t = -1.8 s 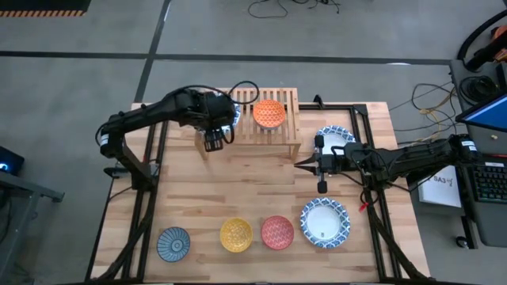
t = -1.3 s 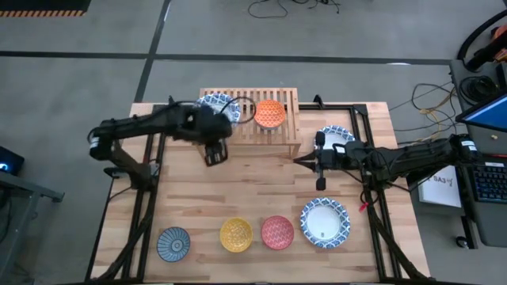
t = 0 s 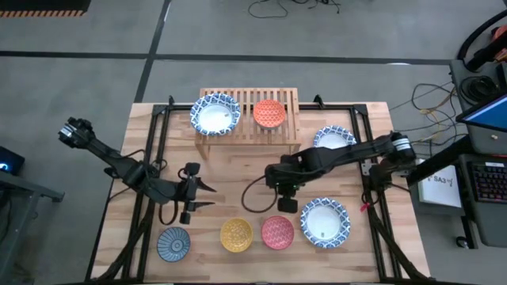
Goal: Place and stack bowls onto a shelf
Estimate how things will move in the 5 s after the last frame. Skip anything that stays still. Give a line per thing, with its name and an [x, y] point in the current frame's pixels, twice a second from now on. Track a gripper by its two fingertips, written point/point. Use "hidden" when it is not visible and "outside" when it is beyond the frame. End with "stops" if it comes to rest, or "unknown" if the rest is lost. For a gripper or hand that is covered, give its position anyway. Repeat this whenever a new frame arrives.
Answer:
pink patterned bowl: [277, 233] [277, 233] [277, 233] [277, 233] [274, 234] [269, 212] [263, 154] [265, 111] [270, 104] stops
robot's right gripper: [278, 191]/[278, 190] [277, 218]/[278, 210] [277, 222]/[278, 215] [274, 222]/[275, 217] [274, 219]/[274, 219] [272, 200]/[272, 200] [268, 140]/[268, 140] [274, 98]/[274, 98] [282, 99]/[282, 99] [284, 99]/[284, 99] [285, 103]/[285, 103]

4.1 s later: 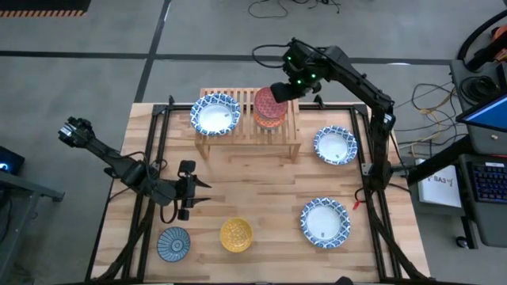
robot's right gripper: [283, 99]/[283, 99] [284, 100]/[284, 100] [284, 103]/[284, 103] [282, 102]/[284, 101] [281, 97]/[285, 96] [283, 96]/[286, 93] [280, 118]/[282, 114] [274, 138]/[276, 134] [272, 143]/[274, 139] [276, 145]/[278, 141] [292, 151]/[294, 148]

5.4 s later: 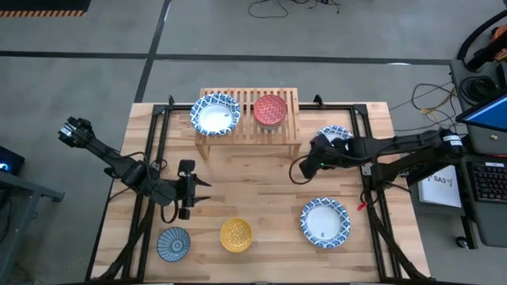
blue and white patterned dish: [335, 145] [335, 145] [335, 145] [336, 144] [336, 135] [333, 115] [317, 95] [274, 85] [240, 93] [218, 106] [211, 109]
robot's left gripper: [211, 187]/[211, 196] [212, 185]/[212, 194] [212, 183]/[212, 193] [212, 182]/[212, 192] [212, 182]/[212, 192] [212, 182]/[212, 192] [212, 182]/[212, 192] [210, 180]/[210, 190] [198, 185]/[197, 195] [187, 188]/[186, 198] [187, 188]/[186, 198]
robot's right gripper: [306, 159]/[310, 155] [322, 159]/[329, 154] [323, 160]/[328, 155] [326, 162]/[329, 159] [326, 160]/[326, 160] [327, 136]/[328, 136] [321, 109]/[321, 109] [277, 111]/[277, 111] [233, 121]/[233, 121] [217, 135]/[217, 135] [221, 124]/[221, 124]

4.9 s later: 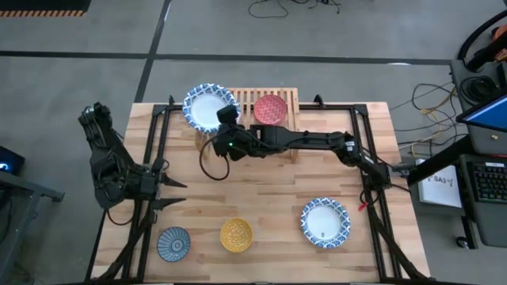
robot's left gripper: [187, 188]/[186, 198] [187, 188]/[186, 198] [187, 188]/[186, 198] [187, 188]/[186, 198] [187, 188]/[186, 199] [188, 188]/[187, 199] [188, 189]/[187, 200] [190, 184]/[191, 194] [201, 194]/[201, 201] [186, 218]/[188, 223] [176, 222]/[178, 227]
robot's right gripper: [221, 126]/[221, 126] [221, 126]/[221, 122] [221, 128]/[221, 121] [212, 128]/[213, 124] [209, 130]/[209, 130] [213, 136]/[213, 136] [239, 151]/[239, 151] [262, 165]/[262, 165] [277, 171]/[277, 171] [278, 175]/[278, 175] [275, 176]/[275, 176]

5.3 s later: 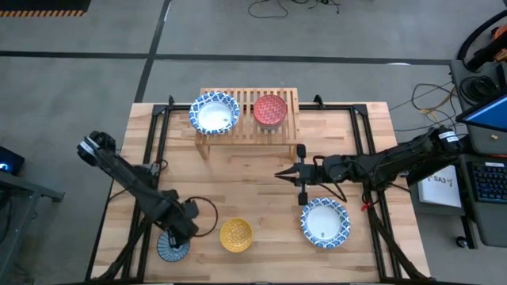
blue-gray striped bowl: [173, 244] [173, 243] [173, 242] [179, 234] [196, 217] [213, 199] [219, 193] [225, 192] [231, 191] [231, 191] [227, 193]
robot's left gripper: [177, 218]/[179, 227] [176, 222]/[176, 232] [176, 226]/[176, 227] [180, 220]/[180, 220] [195, 194]/[195, 194] [211, 186]/[211, 186] [215, 182]/[215, 182] [220, 179]/[220, 179] [229, 177]/[229, 177] [229, 177]/[229, 177] [229, 183]/[229, 183]
robot's right gripper: [274, 176]/[274, 175] [274, 176]/[274, 175] [274, 176]/[274, 176] [274, 176]/[274, 176] [274, 176]/[274, 176] [274, 181]/[274, 181] [268, 184]/[268, 184] [248, 193]/[248, 193] [246, 205]/[244, 202] [246, 205]/[239, 195] [247, 207]/[240, 197]

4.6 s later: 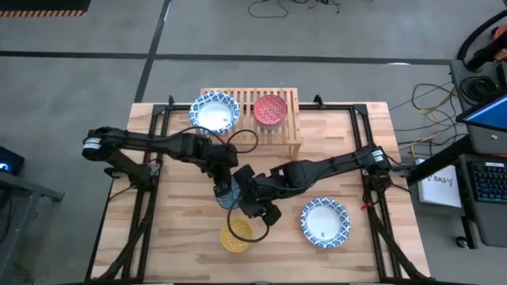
blue-gray striped bowl: [231, 192] [227, 194] [226, 192] [239, 175] [252, 158] [259, 160] [258, 164] [261, 160] [265, 130] [266, 101] [261, 102]
robot's left gripper: [229, 179]/[229, 179] [228, 185]/[228, 186] [222, 176]/[222, 176] [227, 153]/[227, 153] [241, 148]/[242, 148] [251, 151]/[251, 151] [250, 152]/[254, 157] [245, 150]/[251, 164] [229, 156]/[233, 171] [215, 157]/[220, 172] [208, 157]/[212, 172]
robot's right gripper: [246, 205]/[239, 195] [247, 208]/[240, 199] [262, 205]/[256, 194] [248, 171]/[251, 159] [255, 156]/[262, 146] [264, 148]/[267, 145] [265, 149]/[265, 149] [268, 144]/[268, 144] [273, 115]/[273, 115] [274, 86]/[274, 86] [270, 89]/[270, 88]

